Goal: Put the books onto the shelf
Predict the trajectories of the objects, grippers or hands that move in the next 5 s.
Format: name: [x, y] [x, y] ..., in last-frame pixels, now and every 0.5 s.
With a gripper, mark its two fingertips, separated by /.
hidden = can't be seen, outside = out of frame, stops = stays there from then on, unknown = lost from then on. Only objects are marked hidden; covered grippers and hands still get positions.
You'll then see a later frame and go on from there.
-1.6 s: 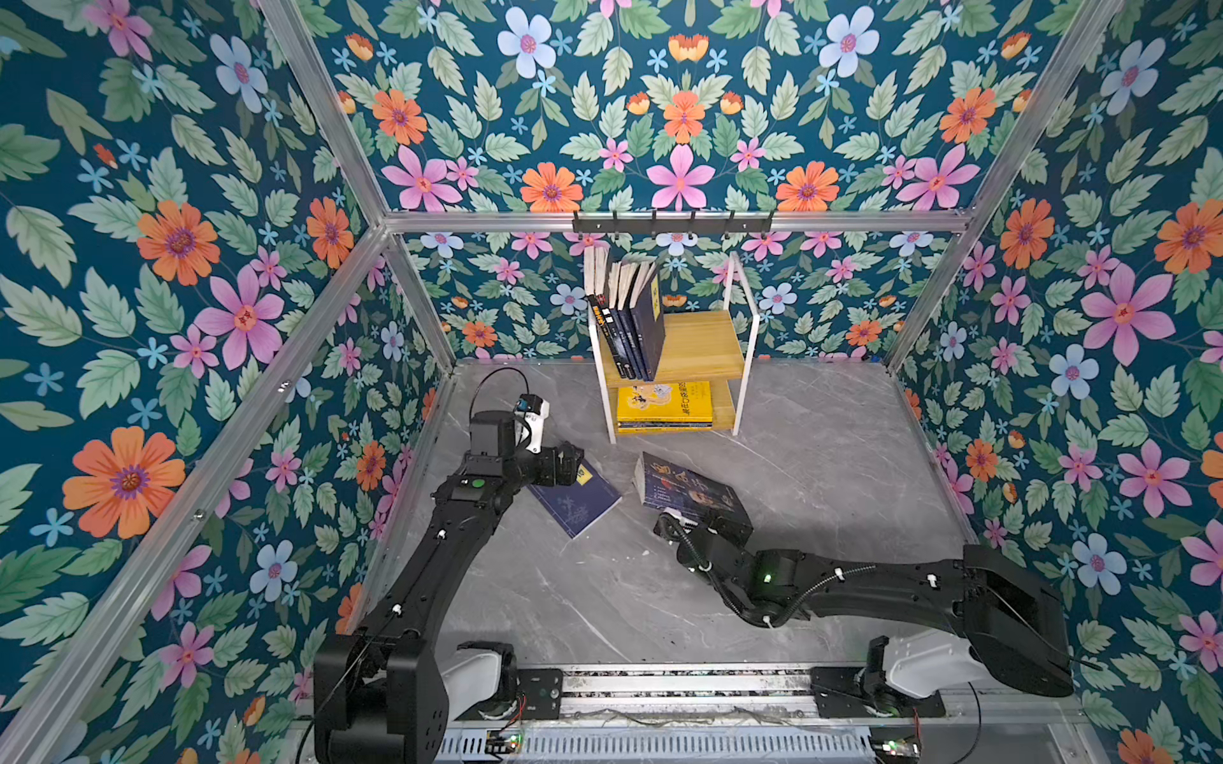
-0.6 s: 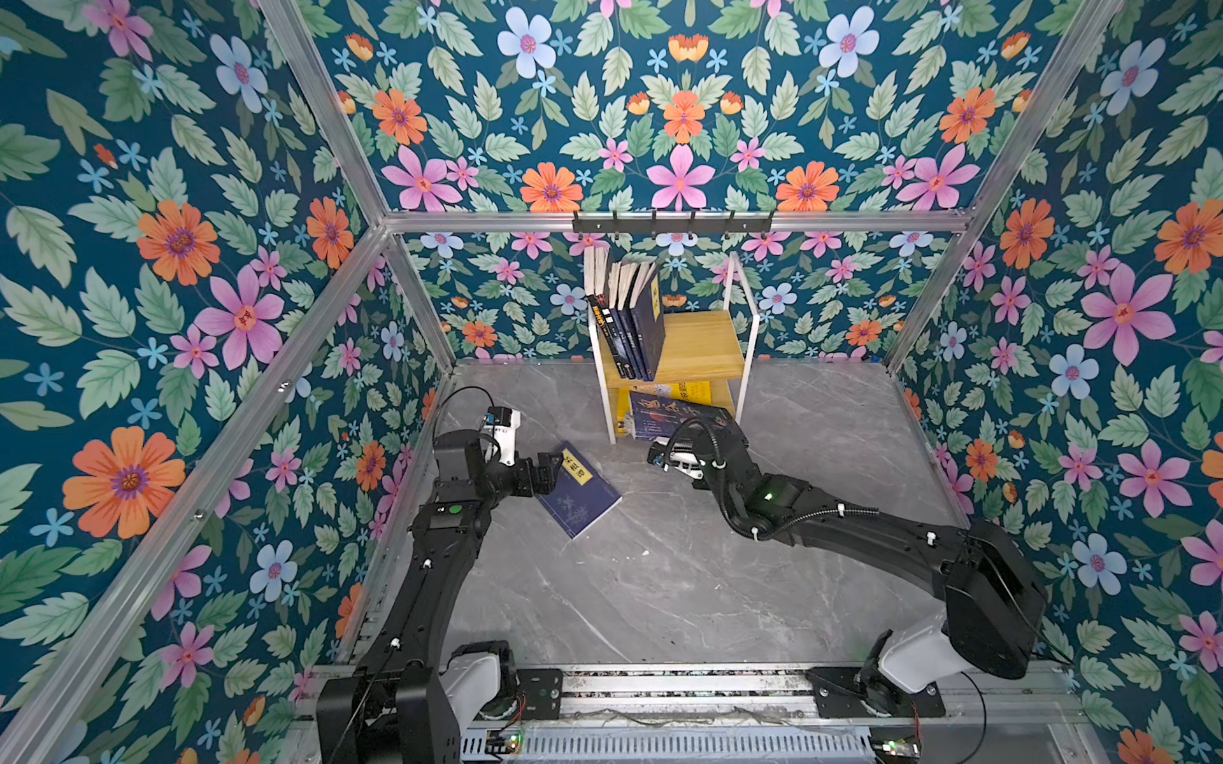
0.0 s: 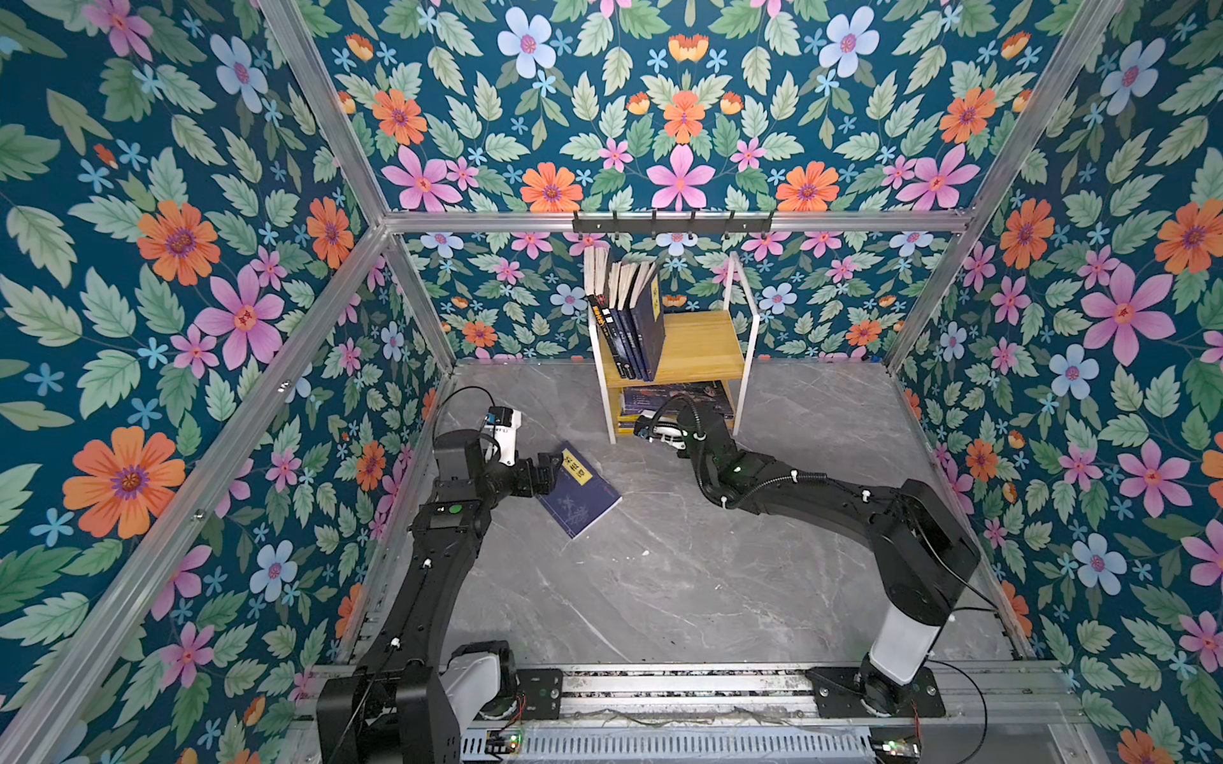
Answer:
right gripper: [688, 403]/[688, 414] [683, 409]/[683, 420] [678, 415]/[678, 426] [676, 413]/[676, 424] [678, 399]/[678, 410] [678, 392]/[678, 405] [681, 397]/[677, 413] [682, 408]/[672, 426] [673, 425]/[662, 439] stops

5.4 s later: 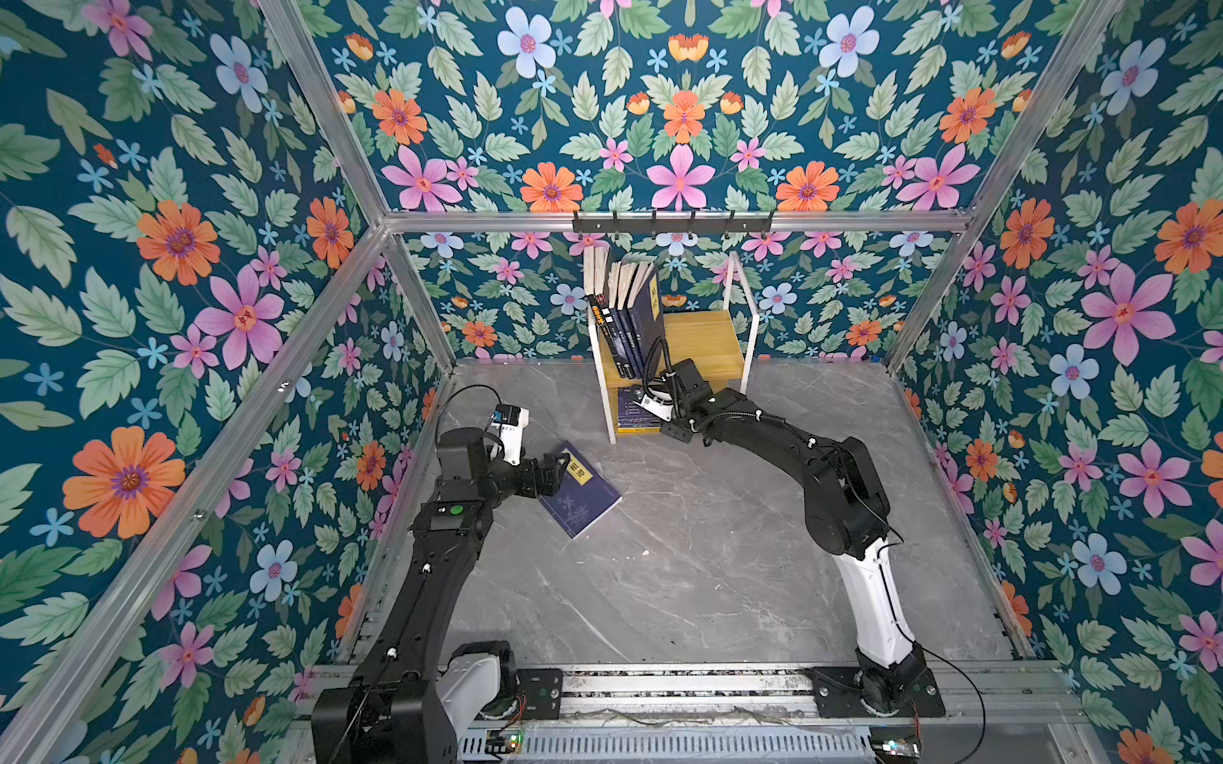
right gripper: [671, 418]/[661, 432] [665, 426]/[655, 441] [660, 434]/[649, 450] [649, 429]/[637, 442] [644, 425]/[632, 439] [644, 433]/[632, 446] [654, 476]/[640, 489] [650, 511]/[636, 526] [633, 535]/[617, 550] [622, 548]/[606, 563] [616, 544]/[600, 557]

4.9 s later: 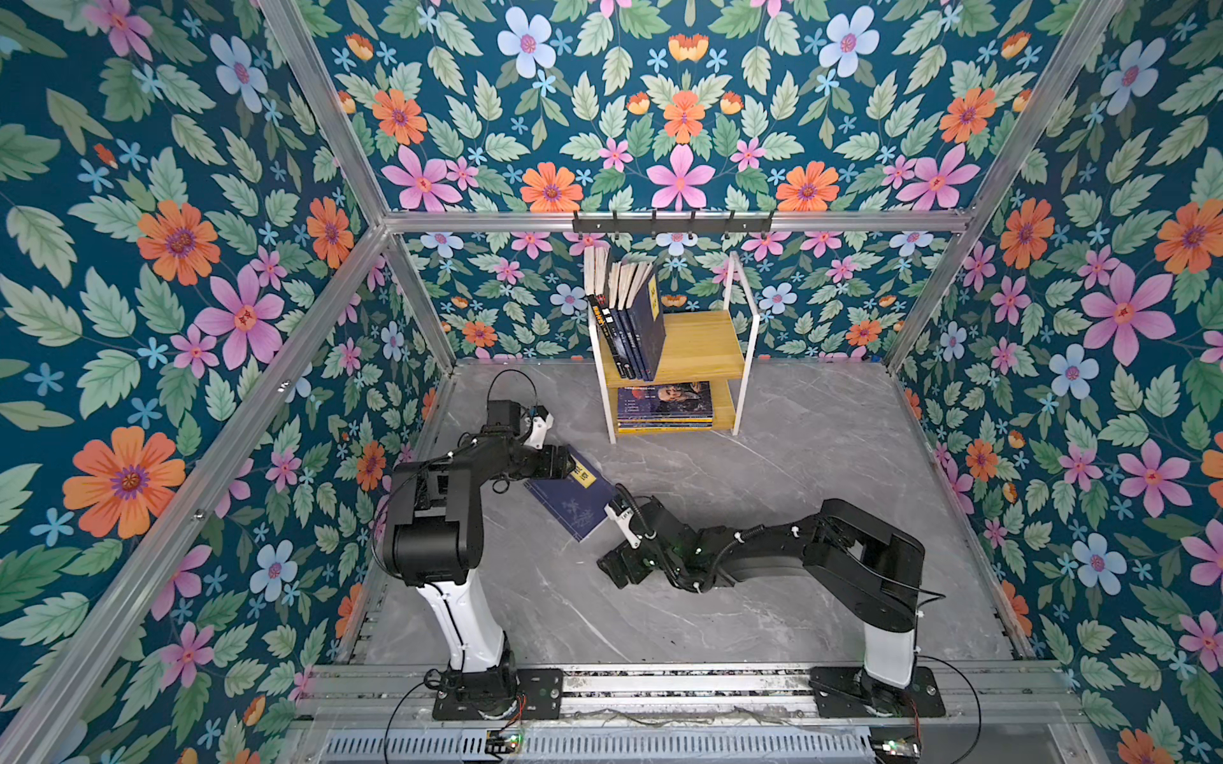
blue book with yellow label: [575, 493] [598, 506] [633, 504] [638, 508] [641, 510] [641, 504] [645, 502] stops
left gripper: [568, 478]/[575, 455] [577, 499]/[583, 479] [613, 512]/[619, 497] [617, 503]/[621, 491] [618, 497]/[621, 488] [612, 495]/[614, 487] [610, 492]/[612, 484] [611, 490]/[613, 483] [611, 488]/[613, 482] [610, 482]/[612, 476] [608, 475]/[610, 468]
right gripper: [613, 548]/[596, 562] [627, 527]/[613, 541] [652, 504]/[642, 516] [658, 506]/[648, 518] [662, 506]/[652, 518] [661, 501]/[652, 513] [671, 504]/[661, 516] [679, 517]/[670, 528] [659, 528]/[647, 543] [653, 521]/[643, 536] [663, 509]/[658, 521]

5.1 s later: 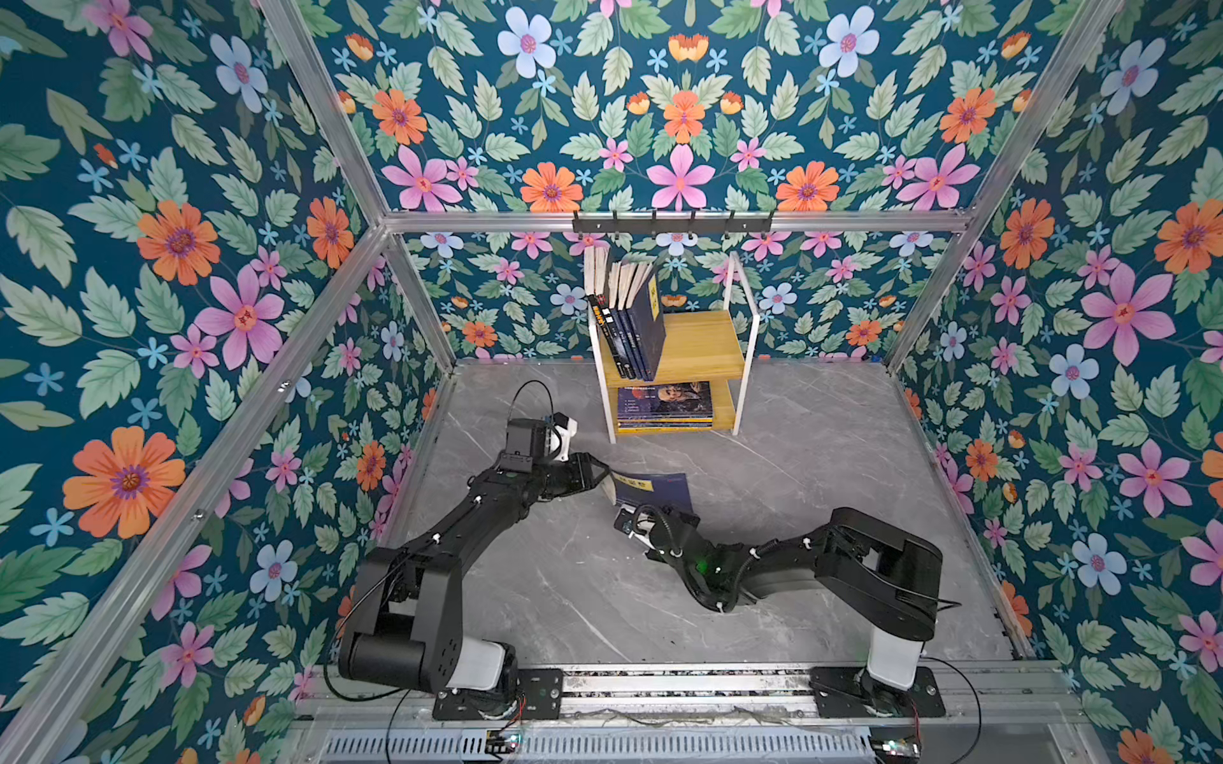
blue book with yellow label: [654, 497] [663, 471] [674, 432] [677, 412] [670, 409] stops
left gripper: [608, 474]/[610, 466] [570, 469]/[577, 453] [564, 466]/[571, 447] [564, 468]/[571, 449] stops
right gripper: [665, 506]/[661, 518] [675, 481]/[673, 492] [686, 442]/[685, 453] [687, 420]/[685, 431] [683, 419]/[681, 430] [681, 410]/[680, 421] [679, 400]/[679, 411] [680, 397]/[678, 411] [686, 403]/[678, 422] [683, 417]/[673, 435] [678, 428]/[667, 441]

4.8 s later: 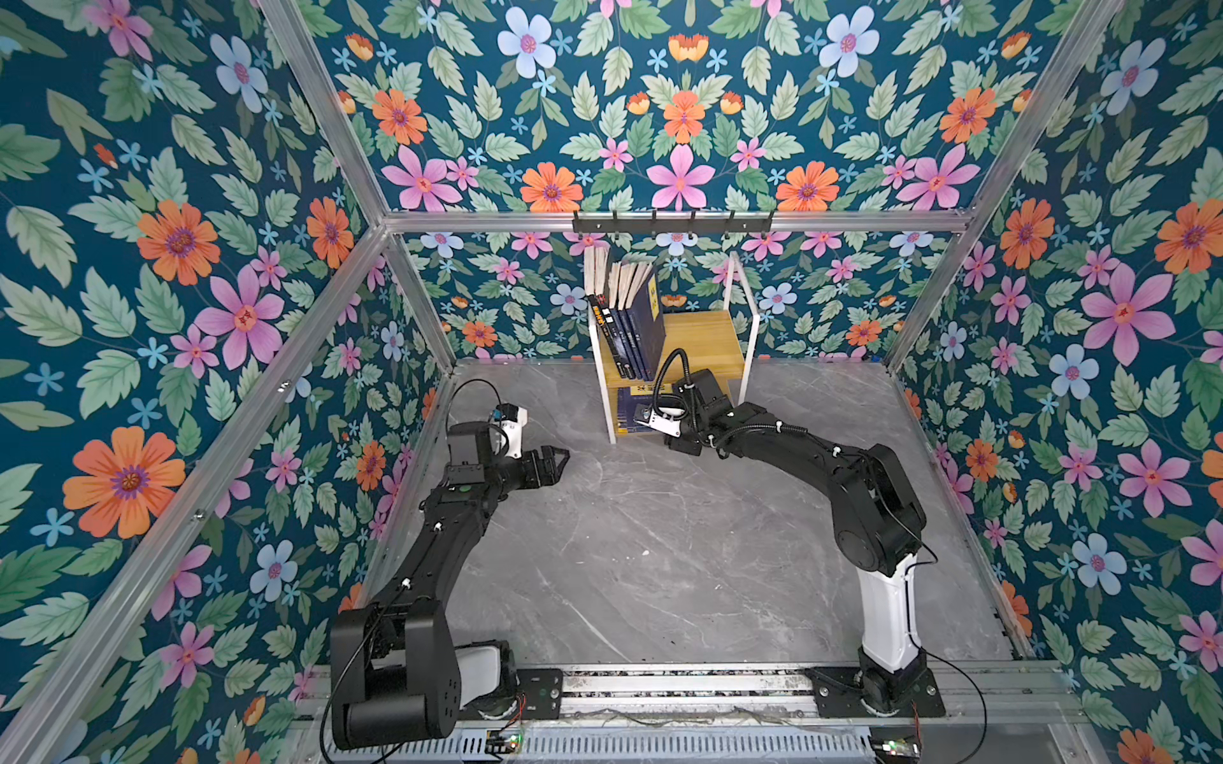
left gripper: [560, 476]/[569, 451] [560, 476]/[569, 451] [560, 476]/[569, 451] [560, 476]/[569, 451] [560, 476]/[569, 451] [558, 475]/[568, 447] [555, 474]/[565, 443] [554, 490]/[563, 453] [556, 514]/[563, 471] [553, 507]/[553, 463] [549, 501]/[546, 459]
right gripper: [678, 430]/[667, 443] [678, 425]/[666, 438] [677, 420]/[665, 434] [680, 418]/[669, 432] [687, 418]/[675, 432] [706, 426]/[692, 437] [732, 437]/[714, 446] [778, 472]/[768, 461] [812, 503]/[818, 468] stops

